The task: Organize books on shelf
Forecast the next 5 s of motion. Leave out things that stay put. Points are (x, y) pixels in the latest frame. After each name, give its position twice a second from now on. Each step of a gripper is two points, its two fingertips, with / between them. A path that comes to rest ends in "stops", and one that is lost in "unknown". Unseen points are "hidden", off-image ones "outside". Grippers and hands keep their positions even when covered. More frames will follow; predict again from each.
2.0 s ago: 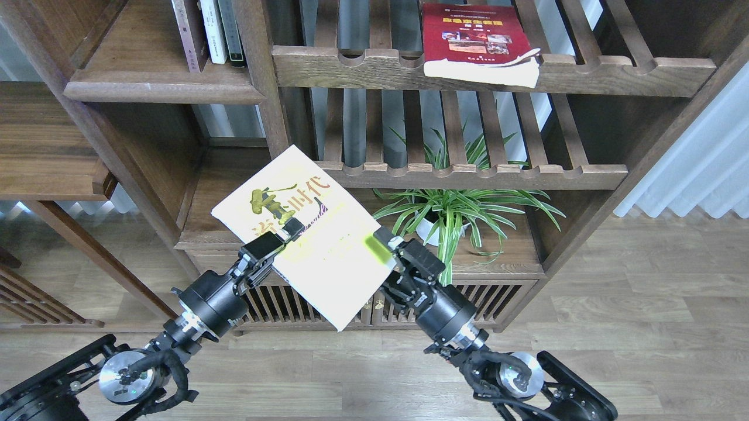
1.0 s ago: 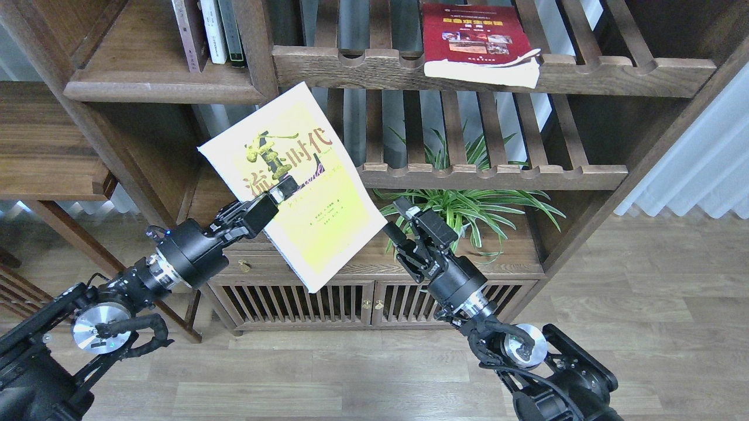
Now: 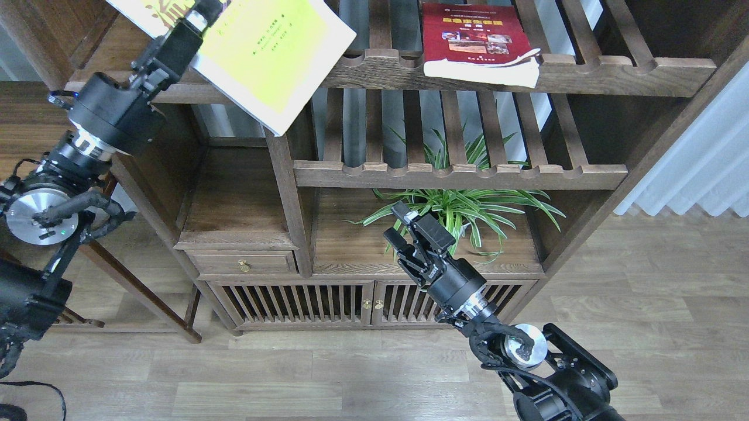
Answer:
yellow and white book: (234, 21) (186, 3) (125, 1) hidden hidden (50, 5) (100, 6) (124, 14) (138, 7) (151, 15) (154, 21)
robot's right gripper: (406, 209)/(372, 232) (404, 214)/(371, 237) (400, 221)/(367, 245) (401, 222)/(368, 247) (403, 225)/(369, 250) (403, 228)/(369, 254) (399, 233)/(366, 259) (398, 234)/(364, 261) (393, 238)/(360, 266) stops

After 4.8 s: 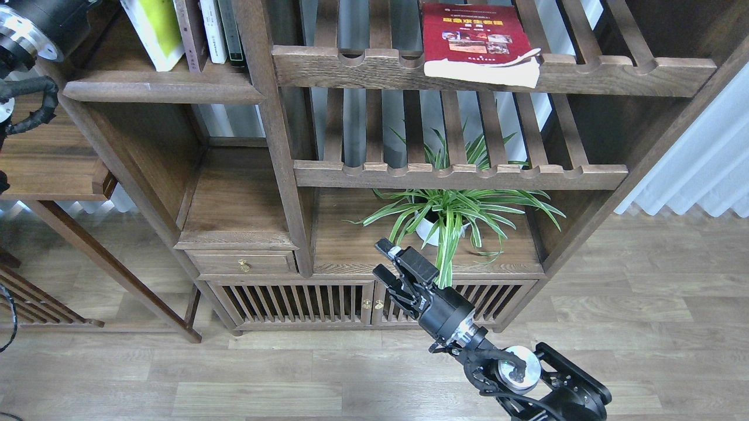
robot's left gripper: outside outside outside outside outside outside (114, 14)/(199, 38) (184, 73)/(254, 99) (212, 85)/(279, 114) stops
robot's right gripper: (393, 243)/(360, 271) (393, 243)/(360, 272) (394, 246)/(360, 274) (401, 212)/(362, 237) (403, 169)/(360, 195) (438, 109)/(388, 129) (463, 68)/(408, 81) (467, 61)/(413, 72) (484, 45)/(436, 54) (489, 58)/(444, 67) (500, 51)/(454, 59)

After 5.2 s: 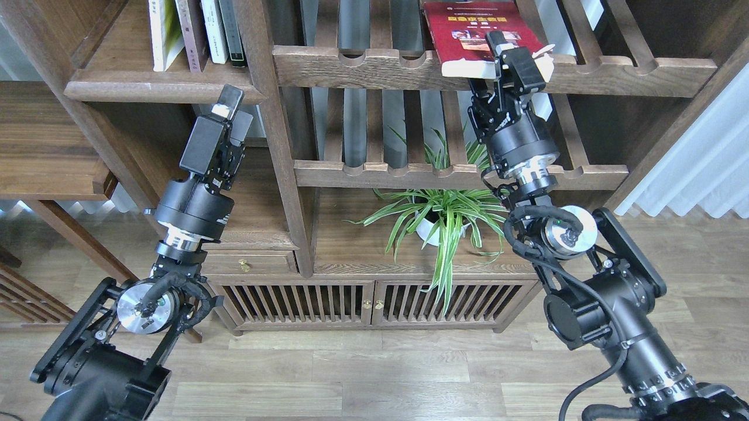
red book: (486, 39) (490, 35) (501, 23) (499, 27) (472, 48) (467, 71) (439, 111) (428, 116) (405, 129) (376, 148) (363, 158)
robot's left gripper: (218, 86)/(284, 116) (218, 83)/(283, 113) (214, 84)/(280, 114) (217, 89)/(281, 116) (225, 91)/(286, 113) (233, 92)/(292, 113) (274, 103)/(326, 123) (280, 80)/(329, 102) (297, 89)/(340, 118) (315, 108)/(354, 137) (329, 123)/(363, 151)
robot's right gripper: (501, 52)/(456, 60) (495, 40)/(470, 44) (497, 33)/(494, 33) (482, 52)/(480, 52) (469, 69)/(467, 69) (455, 112)/(453, 113) (441, 142)/(439, 143) (428, 151)/(426, 152) (399, 166)/(396, 168) (378, 178)/(375, 180) (363, 189)/(361, 191)

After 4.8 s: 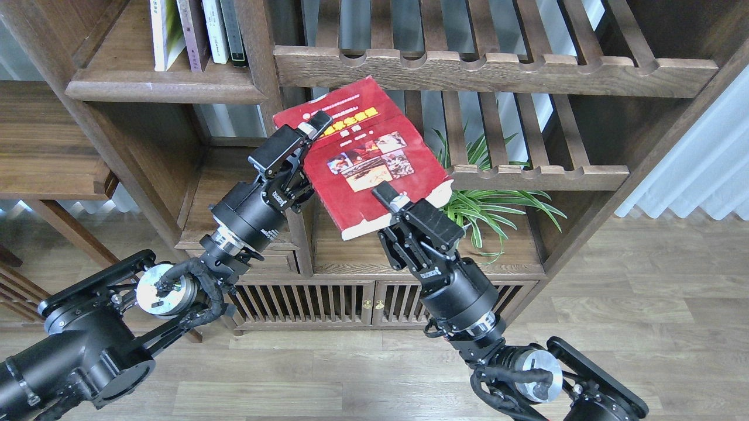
red book: (363, 158) (365, 160) (362, 159) (359, 160) (351, 160) (350, 153) (349, 146) (340, 93) (275, 28) (231, 3) hidden
robot's left gripper: (324, 120)/(361, 149) (342, 130)/(361, 146) (350, 137)/(354, 141) (348, 139)/(352, 143) (334, 141)/(338, 144) (332, 145)/(334, 146) (341, 141)/(341, 141) (338, 62)/(338, 62) outside outside outside
robot's right gripper: (369, 185)/(367, 186) (361, 191)/(359, 193) (363, 192)/(360, 194) (369, 191)/(366, 193) (384, 184)/(354, 206) (426, 167)/(383, 190) (467, 157)/(423, 172) (466, 176)/(423, 192) (464, 176)/(420, 194) (455, 174)/(411, 192) (449, 170)/(405, 189)

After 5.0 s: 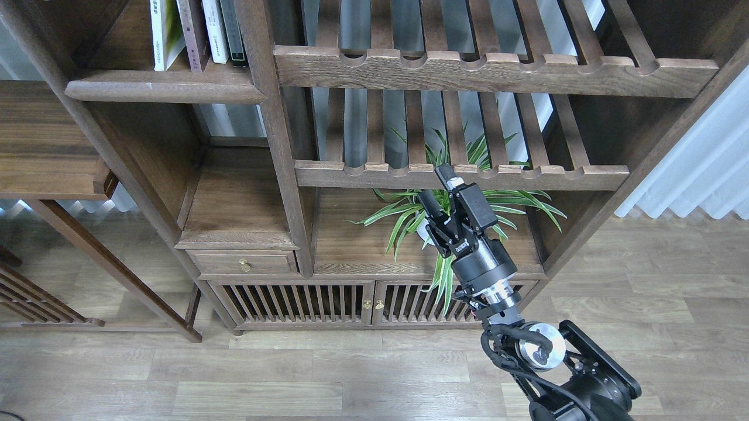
red book: hidden hidden hidden (17, 3) (44, 6) (72, 9) (101, 8) (118, 15) (126, 22) (130, 23) (137, 27)
robot's right gripper: (449, 171)/(405, 189) (440, 171)/(396, 189) (419, 168)/(375, 189) (419, 172)/(375, 193) stops

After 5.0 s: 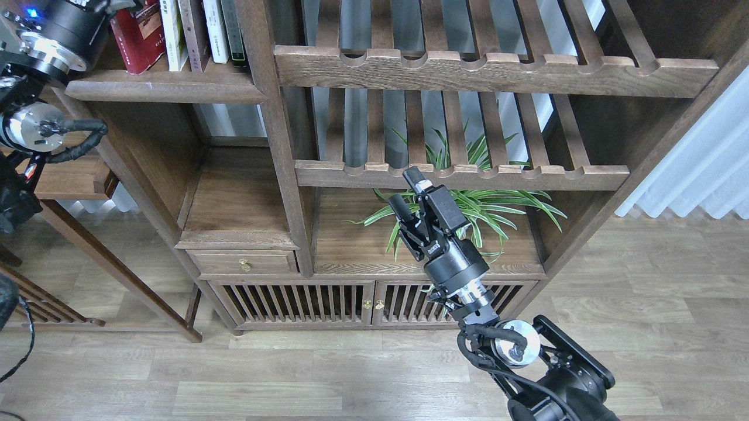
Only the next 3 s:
robot's left gripper: outside outside outside outside outside outside outside/(303, 42)
robot's right gripper: (419, 174)/(374, 196) (419, 174)/(375, 196) (419, 175)/(375, 197) (419, 173)/(375, 195) (419, 173)/(374, 196) (419, 164)/(372, 187) (417, 151)/(369, 175)

